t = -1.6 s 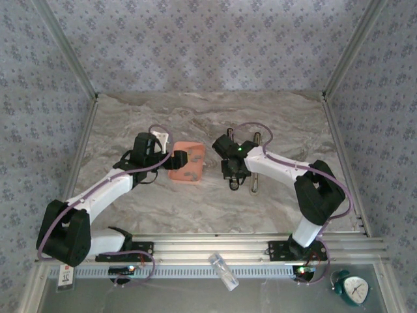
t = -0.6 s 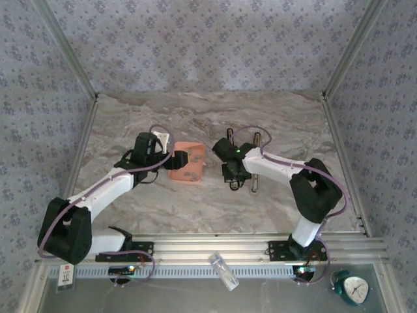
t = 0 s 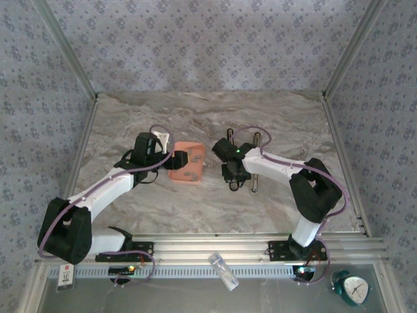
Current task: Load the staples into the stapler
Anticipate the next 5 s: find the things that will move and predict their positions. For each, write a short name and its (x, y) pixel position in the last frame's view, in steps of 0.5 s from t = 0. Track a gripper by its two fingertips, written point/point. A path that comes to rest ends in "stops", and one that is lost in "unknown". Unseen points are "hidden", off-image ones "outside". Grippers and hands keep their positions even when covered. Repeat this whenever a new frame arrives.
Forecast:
black stapler: (232, 160) (232, 160) (232, 160) (232, 160) (232, 160) (229, 163) (220, 169) (208, 178) (203, 186) (201, 187) (198, 188)
robot's left gripper: (173, 156)/(187, 156) (173, 153)/(187, 153) (169, 149)/(183, 148) (161, 149)/(176, 146) (162, 148)/(176, 145) (162, 148)/(177, 145) (164, 146)/(176, 147) (171, 156)/(176, 169) (170, 164)/(172, 178) (172, 170)/(172, 183) (172, 176)/(172, 185)
robot's right gripper: (232, 178)/(237, 178) (235, 167)/(243, 167) (234, 157)/(244, 158) (227, 156)/(237, 156) (229, 155)/(234, 155) (226, 159)/(230, 158) (217, 165)/(220, 163) (203, 179)/(205, 175) (199, 187)/(200, 183) (196, 190)/(196, 185) (194, 190)/(195, 185)

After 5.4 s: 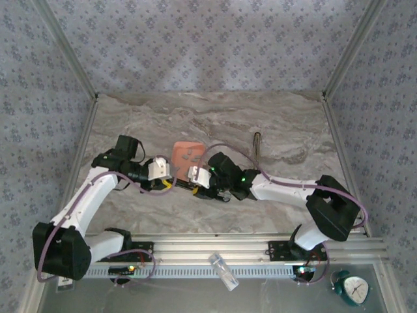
black stapler: (196, 189) (192, 197) (193, 196) (195, 196) (196, 197) (198, 198) (199, 198) (201, 199) stops
robot's left gripper: (170, 181)/(170, 183) (164, 187)/(164, 192) (166, 185)/(167, 191) (173, 185)/(173, 191) (175, 186)/(175, 191) (180, 186)/(181, 192) (198, 185)/(199, 190) (207, 188)/(208, 193) (210, 190)/(211, 195) (213, 191)/(213, 196) (213, 194)/(213, 198)
robot's right gripper: (193, 191)/(195, 183) (198, 183)/(205, 176) (209, 191)/(217, 192) (220, 198)/(226, 200) (220, 199)/(224, 201) (220, 198)/(223, 200) (218, 197)/(221, 198) (217, 197)/(220, 198) (217, 197)/(221, 198) (220, 197)/(225, 199) (227, 194)/(232, 197)

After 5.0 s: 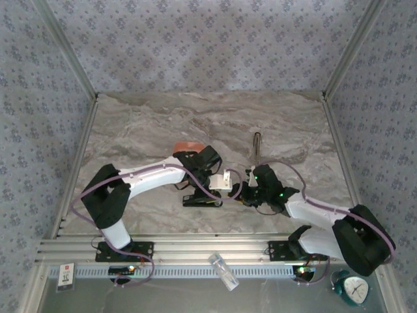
black stapler: (203, 201) (203, 202) (203, 202) (203, 202) (203, 201) (207, 194) (219, 169) (222, 161) stops
robot's left gripper: (213, 194)/(213, 198) (213, 193)/(214, 201) (203, 192)/(205, 203) (204, 194)/(205, 204) (203, 196)/(204, 205) (205, 197)/(205, 199) (221, 157)/(224, 160) (221, 159)/(224, 159) (218, 160)/(222, 160) (214, 151)/(232, 150) (182, 153)/(204, 150)
robot's right gripper: (227, 194)/(232, 197) (230, 194)/(236, 198) (217, 189)/(224, 193) (217, 193)/(223, 196) (218, 194)/(223, 196) (226, 182)/(234, 186) (249, 171)/(256, 176) (255, 174)/(264, 180) (257, 175)/(265, 180) (257, 170)/(267, 175) (254, 159)/(265, 161)

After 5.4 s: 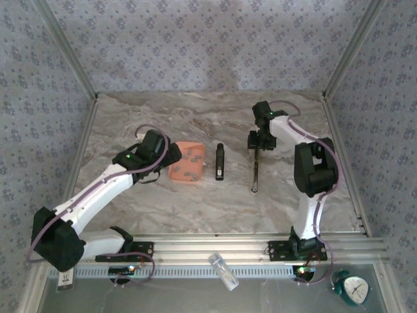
beige stapler with black tip: (255, 162) (255, 162) (258, 165) (244, 176) (229, 180) (222, 184) (219, 186) (216, 188) (209, 191) (202, 195) (200, 193)
robot's left gripper: (155, 162)/(175, 152) (149, 167)/(168, 155) (150, 168)/(169, 156) (158, 167)/(176, 160) (172, 155)/(185, 164) (185, 166)/(189, 181) (191, 170)/(193, 183) (191, 174)/(192, 183) (186, 177)/(187, 183) (178, 184)/(179, 190) (180, 183)/(181, 188)
robot's right gripper: (253, 148)/(264, 148) (253, 145)/(262, 146) (255, 144)/(259, 144) (234, 152)/(238, 151) (209, 166)/(211, 162) (201, 178)/(202, 173) (196, 185)/(196, 180) (195, 184)/(195, 179) (200, 182)/(203, 171) (220, 185)/(229, 184) (226, 194)/(233, 197)

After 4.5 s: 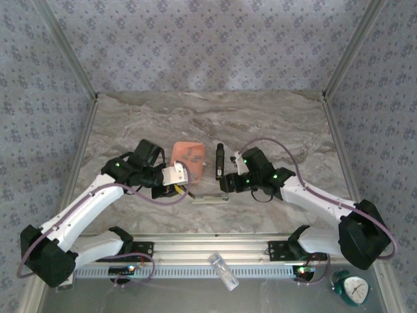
robot's left gripper: (178, 184)/(179, 190) (180, 183)/(181, 188) (185, 182)/(185, 188) (192, 179)/(194, 185) (210, 177)/(212, 182) (217, 182)/(219, 187) (220, 184)/(221, 189) (219, 184)/(223, 193) (212, 174)/(219, 187) (179, 176)/(194, 182) (177, 177)/(192, 181)
robot's right gripper: (220, 185)/(229, 184) (226, 194)/(233, 197) (223, 192)/(228, 195) (222, 191)/(225, 193) (219, 188)/(222, 190) (219, 189)/(222, 191) (226, 192)/(231, 196) (241, 191)/(247, 196) (231, 185)/(239, 189) (216, 186)/(226, 188) (218, 189)/(225, 191)

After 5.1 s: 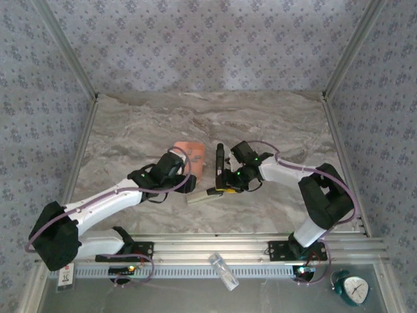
beige stapler with black tip: (205, 196) (207, 195) (208, 195) (212, 199) (216, 204) (218, 205) (225, 202) (248, 183) (239, 162) stops
robot's left gripper: (177, 177)/(192, 181) (185, 183)/(200, 187) (190, 192)/(204, 197) (204, 205)/(215, 212) (199, 198)/(211, 206) (172, 189)/(188, 190) (170, 188)/(187, 189) (165, 174)/(181, 169) (157, 161)/(173, 154) (146, 155)/(163, 149) (108, 149)/(132, 142)
robot's right gripper: (217, 189)/(225, 191) (222, 182)/(233, 184) (225, 189)/(237, 193) (225, 190)/(238, 195) (219, 200)/(233, 203) (209, 203)/(223, 205) (222, 204)/(227, 204) (245, 180)/(251, 181) (237, 161)/(242, 161) (235, 157)/(247, 158) (271, 150)/(295, 154)

